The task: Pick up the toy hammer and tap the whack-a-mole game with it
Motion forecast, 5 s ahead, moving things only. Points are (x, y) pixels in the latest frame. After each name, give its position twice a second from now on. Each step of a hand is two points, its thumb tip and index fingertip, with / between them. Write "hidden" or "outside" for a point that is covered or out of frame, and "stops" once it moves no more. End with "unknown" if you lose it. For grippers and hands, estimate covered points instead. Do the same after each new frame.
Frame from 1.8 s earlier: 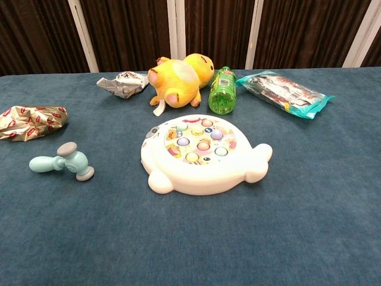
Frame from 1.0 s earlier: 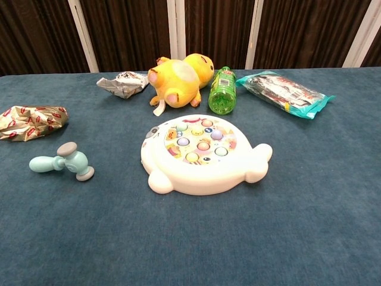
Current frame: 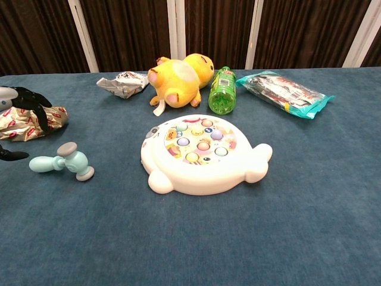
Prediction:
light blue toy hammer: (64, 162) (64, 162) (64, 162) (64, 162) (64, 162) (64, 160) (64, 155) (64, 146) (80, 126) (120, 106) (143, 101)
five-fingered robot hand: (29, 155)/(46, 131) (43, 159)/(55, 141) (57, 164)/(65, 149) (63, 168)/(71, 151) (66, 171)/(74, 153) (68, 167)/(71, 153) (71, 161)/(67, 151) (73, 152)/(67, 142) (88, 132)/(82, 122) (128, 112)/(123, 103) (152, 107)/(146, 98)

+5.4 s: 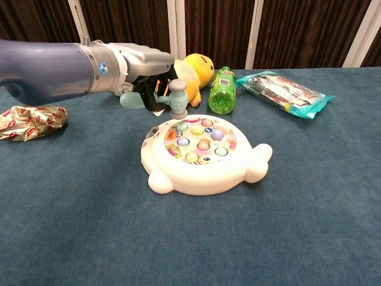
light blue toy hammer: (157, 100) (157, 108) (161, 103) (166, 98) (168, 108) (171, 114) (172, 114) (147, 101) (92, 112) (66, 142) (66, 165)
five-fingered robot hand: (166, 105)/(160, 97) (166, 113)/(160, 104) (169, 109)/(163, 100) (174, 104)/(168, 95) (177, 114)/(171, 105) (180, 120)/(174, 110) (181, 121)/(174, 111) (155, 107)/(149, 98) (100, 118)/(94, 109) (74, 148)/(68, 138) (74, 171)/(68, 161)

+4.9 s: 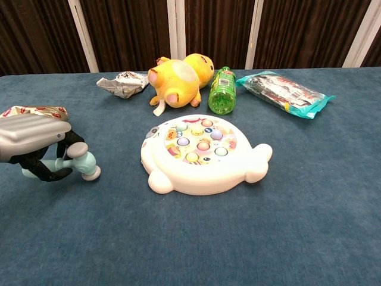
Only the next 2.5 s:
five-fingered robot hand: (73, 170)/(67, 160) (77, 175)/(73, 165) (76, 176)/(72, 165) (73, 175)/(74, 162) (65, 181)/(77, 152) (42, 162)/(74, 105)

